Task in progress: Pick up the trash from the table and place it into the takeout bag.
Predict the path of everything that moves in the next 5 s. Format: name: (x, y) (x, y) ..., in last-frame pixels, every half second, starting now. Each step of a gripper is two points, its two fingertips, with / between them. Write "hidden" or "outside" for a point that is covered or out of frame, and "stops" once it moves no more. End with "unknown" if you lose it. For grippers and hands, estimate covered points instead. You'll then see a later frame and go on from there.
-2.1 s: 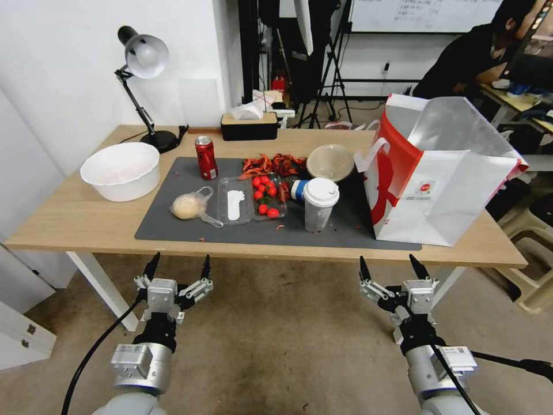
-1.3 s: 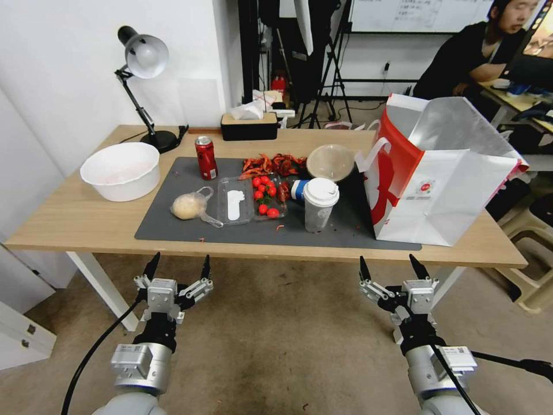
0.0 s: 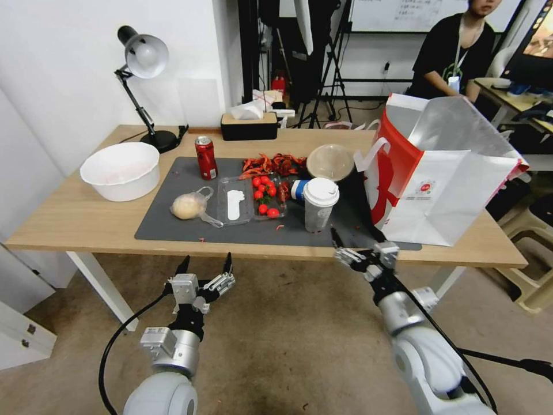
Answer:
white lidded cup: (320, 204) (320, 204) (319, 204) (320, 198) (355, 158) (442, 80) (473, 81) (470, 96) (457, 104) hidden hidden
robot's right gripper: (378, 229)/(340, 232) (336, 216)/(303, 226) (321, 210)/(294, 218) (315, 212)/(303, 215) (338, 161)/(336, 162) (421, 82)/(420, 82) (456, 97)/(455, 97) (469, 105)/(468, 106) (467, 114)/(454, 118) (490, 101)/(448, 117) (504, 100)/(448, 122)

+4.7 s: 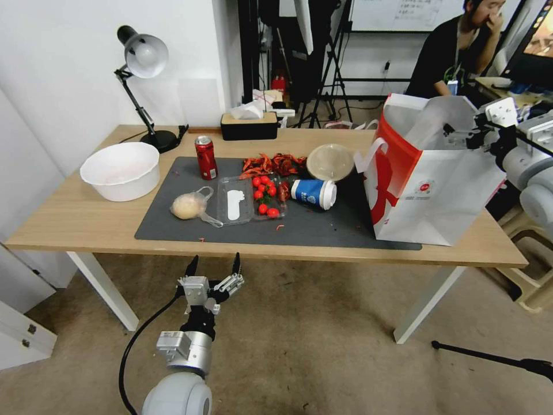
robot's right gripper: (499, 102)/(446, 123) (505, 95)/(449, 116) (428, 131)/(384, 133) (415, 208)/(369, 211) (397, 265)/(355, 267) (390, 248)/(349, 250) (370, 209)/(331, 211) (357, 180)/(321, 185) (340, 180)/(310, 189) (335, 181)/(307, 191) (325, 183)/(299, 193)

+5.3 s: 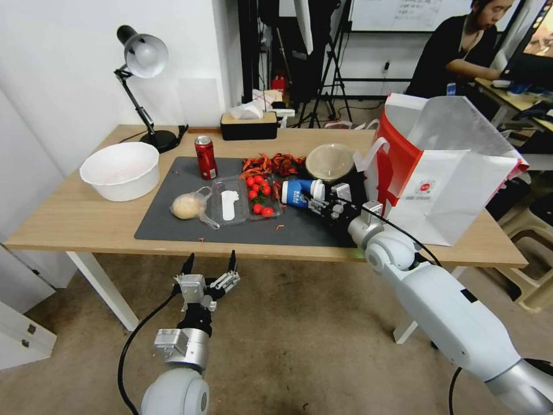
blue paper cup with white lid: (304, 194) (308, 191) (308, 152) (391, 63) (449, 91) (460, 147) hidden hidden hidden hidden hidden
robot's right gripper: (322, 184)/(302, 191) (327, 183)/(311, 188) (329, 149)/(312, 153) (429, 52)/(402, 55) (486, 70)/(450, 76) (511, 82)/(449, 95) (453, 68)/(408, 76) (397, 177)/(352, 189) (397, 245)/(354, 251) (393, 261)/(351, 267) (391, 264)/(349, 269)

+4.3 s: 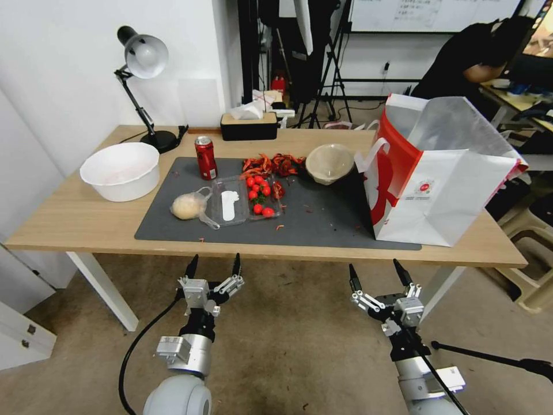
beige disposable bowl: (330, 163) (330, 163) (330, 163) (330, 163) (330, 163) (330, 162) (330, 162) (324, 155) (327, 145) (308, 125) (343, 64)
robot's right gripper: (393, 259)/(351, 265) (392, 264)/(350, 269) (383, 254)/(343, 257) (351, 197)/(323, 185) (337, 180)/(314, 165) (337, 180)/(315, 164) (336, 178)/(320, 166) (329, 174)/(325, 171) (334, 169)/(334, 168) (320, 154)/(320, 154) (348, 108)/(348, 108)

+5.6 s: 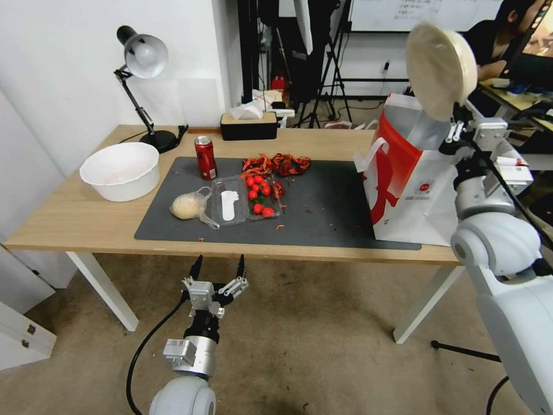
beige disposable bowl: (441, 72) (437, 150) hidden hidden hidden hidden hidden hidden hidden hidden hidden
robot's left gripper: (203, 257)/(243, 256) (205, 258)/(244, 258) (205, 257)/(245, 258) (204, 256)/(243, 256) (203, 255)/(243, 255) (203, 255)/(243, 255) (193, 240)/(233, 243) (176, 213)/(212, 219) (169, 205)/(201, 211) (173, 203)/(198, 208) (186, 204)/(192, 206)
robot's right gripper: (461, 103)/(460, 103) (490, 110)/(465, 111) (454, 84)/(411, 84) (405, 160)/(359, 170) (407, 244)/(362, 246) (406, 266)/(363, 265) (411, 258)/(367, 257) (408, 250)/(364, 249) stops

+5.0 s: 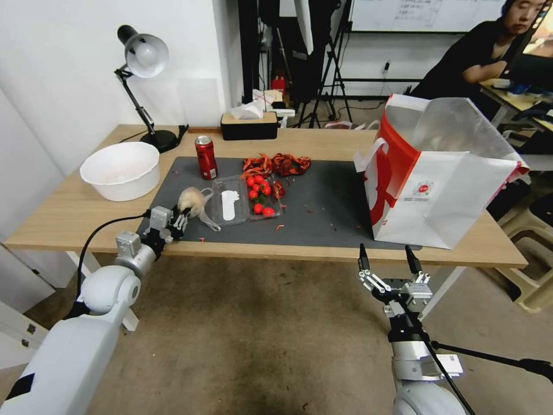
bun in clear plastic bag: (195, 204) (209, 169) (265, 128) (345, 97) (418, 99) (446, 107) (445, 124) hidden hidden hidden hidden
robot's left gripper: (186, 204)/(192, 206) (204, 167)/(205, 167) (263, 127)/(264, 128) (350, 93)/(351, 94) (412, 93)/(414, 95) (439, 110)/(440, 111) (429, 113)/(441, 129) (425, 88)/(451, 117) (345, 81)/(375, 97) (261, 101)/(290, 110) (217, 137)/(248, 144)
robot's right gripper: (405, 247)/(362, 246) (407, 246)/(363, 244) (407, 240)/(363, 239) (405, 236)/(361, 235) (404, 235)/(360, 234) (405, 235)/(360, 234) (406, 233)/(361, 232) (408, 232)/(363, 230) (408, 231)/(363, 229) (404, 231)/(360, 230) (399, 232)/(355, 231)

